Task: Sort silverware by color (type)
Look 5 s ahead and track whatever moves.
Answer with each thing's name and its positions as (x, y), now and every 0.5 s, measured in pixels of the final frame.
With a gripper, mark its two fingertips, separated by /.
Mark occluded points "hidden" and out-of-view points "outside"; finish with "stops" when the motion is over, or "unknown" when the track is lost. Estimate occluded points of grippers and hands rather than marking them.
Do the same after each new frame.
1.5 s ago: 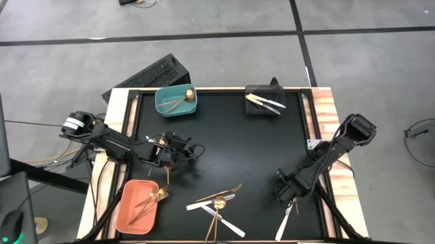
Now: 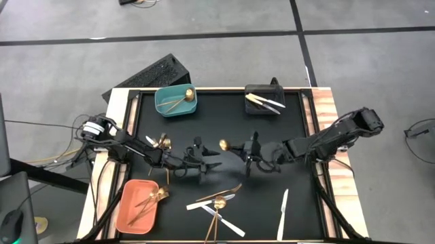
gold spoon: (240, 149) (233, 152) (226, 155) (205, 134) (184, 112) (176, 103) stops
gold fork: (160, 154) (160, 154) (160, 154) (160, 154) (160, 154) (160, 154) (160, 154) (160, 154) (161, 154) (164, 157) (168, 161)
left gripper: (221, 153)/(222, 163) (220, 154)/(221, 162) (219, 155)/(220, 160) (204, 133)/(205, 138) (188, 112)/(190, 116) (183, 106)/(185, 112) (185, 110)/(187, 120) (170, 138)/(171, 147) (165, 149)/(166, 158) (166, 150)/(166, 157) (167, 150)/(167, 155)
right gripper: (230, 150)/(230, 146) (223, 154)/(223, 150) (215, 157)/(215, 153) (221, 157)/(221, 153) (226, 157)/(227, 152) (225, 157)/(226, 152) (218, 157)/(219, 152) (207, 163)/(208, 157) stops

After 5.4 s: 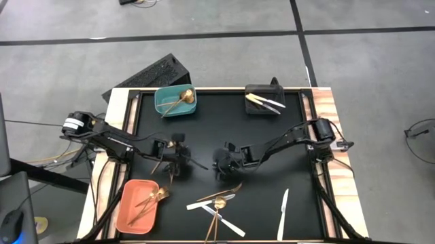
white knife: hidden (192, 147) (204, 148) (204, 147) (206, 146) (232, 138) (248, 123) (260, 107) (268, 96) stops
gold fork: (174, 161) (183, 160) (216, 157) (219, 162) stops
gold fork: (164, 157) hidden (182, 165) stops
left gripper: (181, 150)/(181, 153) (207, 146)/(207, 150) (220, 146)/(220, 150) (221, 146)/(221, 149) (222, 144)/(222, 148) (217, 138)/(217, 141) (213, 137)/(213, 140) (210, 137)/(210, 141) (207, 138)/(207, 141) (205, 139)/(205, 142) (204, 140)/(204, 143)
right gripper: (213, 166)/(213, 161) (237, 157)/(237, 150) (235, 151)/(235, 146) (224, 152)/(226, 142) (223, 150)/(224, 144) (228, 138)/(229, 135) (240, 124)/(241, 120) (253, 109)/(253, 105) (257, 114)/(257, 108) (248, 145)/(248, 137) (235, 161)/(237, 153)

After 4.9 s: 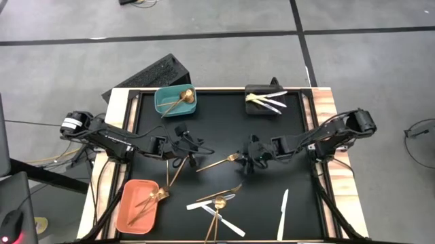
gold fork: (218, 163) (217, 164) (216, 165) (215, 164) (213, 159) (211, 155) (197, 160) (164, 177) (155, 186) (152, 191) (150, 196)
left gripper: (204, 140)/(204, 143) (205, 141)/(204, 144) (205, 142)/(204, 146) (207, 144)/(207, 148) (210, 148)/(212, 154) (213, 152)/(218, 159) (203, 159)/(207, 166) (173, 173)/(172, 177) (166, 178)/(164, 182) (165, 180)/(163, 185) (165, 179)/(163, 186)
right gripper: (236, 161)/(237, 152) (234, 162)/(235, 155) (232, 163)/(232, 158) (229, 162)/(229, 158) (226, 158)/(227, 154) (223, 154)/(224, 151) (223, 149)/(224, 145) (227, 142)/(228, 136) stops

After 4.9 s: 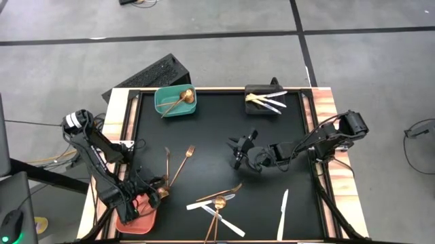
gold fork: (182, 165) (182, 165) (182, 165) (182, 165) (182, 165) (182, 165) (182, 165) (182, 165) (182, 164) (184, 157) (186, 155)
left gripper: (164, 181)/(162, 188) (170, 173)/(169, 180) (177, 166)/(176, 173) (184, 161)/(183, 168) (190, 163)/(192, 170) (193, 163)/(195, 170) (186, 161)/(187, 167) (183, 158)/(185, 167) (180, 156)/(183, 166) (179, 154)/(182, 163) (185, 150)/(188, 160)
right gripper: (226, 143)/(228, 138) (226, 146)/(228, 140) (226, 149)/(228, 143) (226, 154)/(228, 148) (225, 168)/(226, 162) (232, 182)/(232, 175) (242, 179)/(241, 172) (240, 176)/(239, 169) (240, 175)/(239, 167) (247, 175)/(247, 167) (265, 186)/(263, 179)

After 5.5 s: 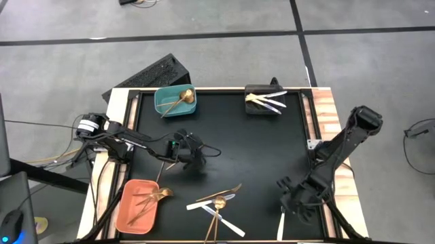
white knife: (283, 215) (283, 215) (283, 214) (284, 213) (272, 185) (268, 159) (269, 143) (270, 127) (271, 110) (268, 102) (266, 99)
right gripper: (286, 210)/(279, 204) (285, 211)/(280, 210) (282, 217)/(277, 215) (278, 222)/(275, 219) (262, 190)/(261, 187) (262, 161)/(262, 157) (264, 144)/(264, 141) (267, 128)/(267, 125) (269, 112)/(269, 108) (264, 104)/(264, 101) (262, 101)/(262, 97)

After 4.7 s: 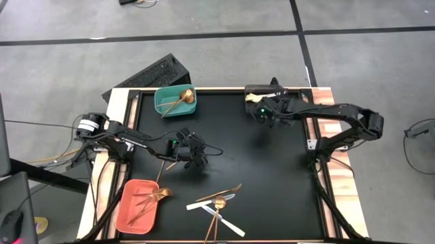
white knife: (266, 99) (266, 99) (266, 99) (267, 107) stops
gold fork: (220, 193) (220, 193) (220, 193) (220, 193) (220, 193) (220, 193) (220, 193) (220, 193) (220, 193) (224, 192) (230, 172)
left gripper: (193, 149)/(195, 159) (193, 149)/(195, 159) (193, 149)/(195, 159) (193, 149)/(195, 159) (193, 149)/(195, 159) (193, 149)/(195, 159) (203, 149)/(204, 157) (218, 166)/(222, 174) (214, 187)/(210, 199) (217, 176)/(217, 190) (228, 157)/(228, 167)
right gripper: (262, 101)/(262, 98) (261, 101)/(261, 97) (260, 100)/(260, 96) (259, 107)/(260, 98) (255, 112)/(256, 103) (247, 137)/(247, 129) (240, 170)/(239, 162) (241, 184)/(239, 177) (235, 192)/(234, 182) (237, 190)/(236, 186) (236, 179)/(237, 176)

